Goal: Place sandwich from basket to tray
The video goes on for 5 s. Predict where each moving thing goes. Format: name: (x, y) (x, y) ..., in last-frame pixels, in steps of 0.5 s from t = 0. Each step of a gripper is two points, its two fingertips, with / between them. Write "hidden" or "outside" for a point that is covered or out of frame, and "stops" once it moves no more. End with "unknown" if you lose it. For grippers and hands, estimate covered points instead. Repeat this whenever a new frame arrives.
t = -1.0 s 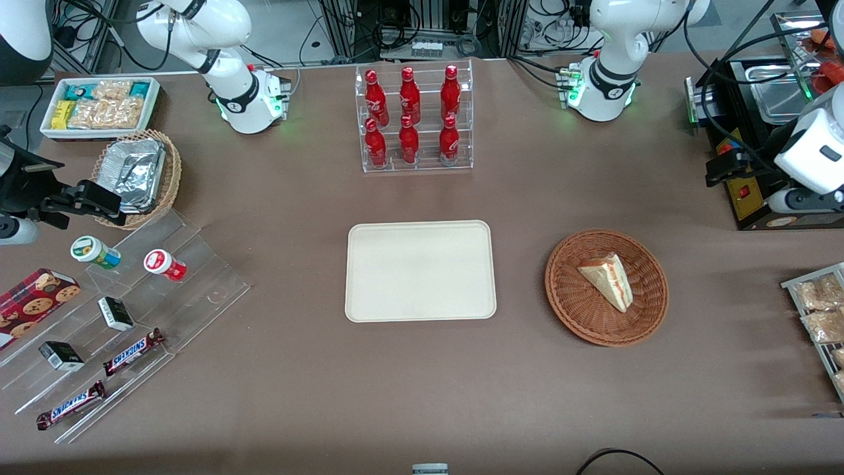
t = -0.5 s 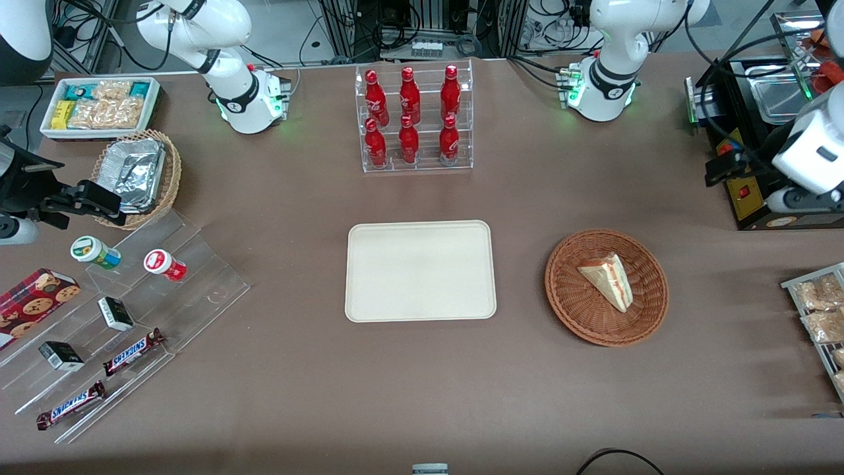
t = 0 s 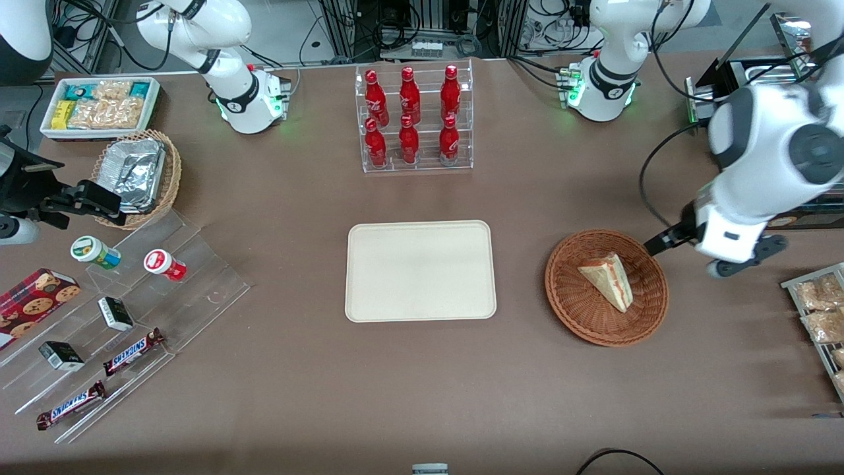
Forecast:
triangular sandwich: (608, 281) (608, 281) (608, 281) (608, 281) (607, 276) (554, 258) (478, 250) (440, 260) (423, 264) stops
gripper: (651, 250)/(689, 232) (609, 265)/(636, 242) (596, 271)/(621, 249) (600, 274)/(614, 260) (614, 265)/(621, 259) (554, 232)/(560, 229) (452, 223)/(458, 222) (420, 240)/(426, 239) (418, 247)/(427, 246) (424, 231)/(463, 223) (519, 210)/(565, 197)

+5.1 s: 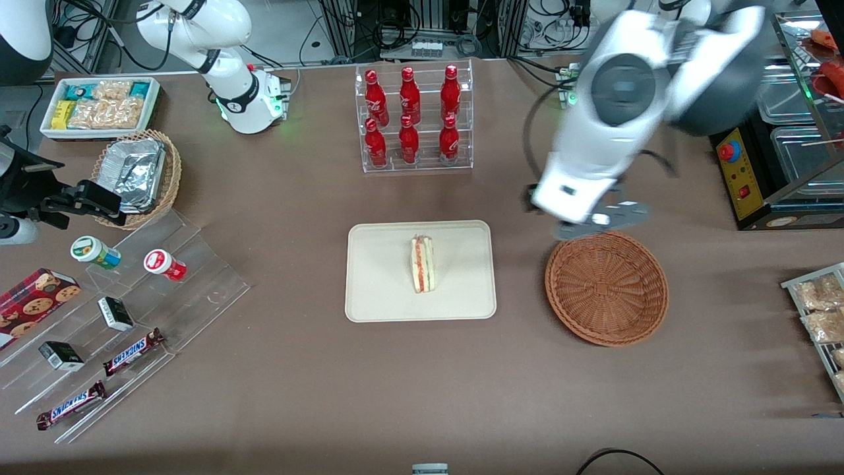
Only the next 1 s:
gripper: (540, 210)/(588, 197) (664, 205)/(718, 200) (698, 181)/(751, 179)

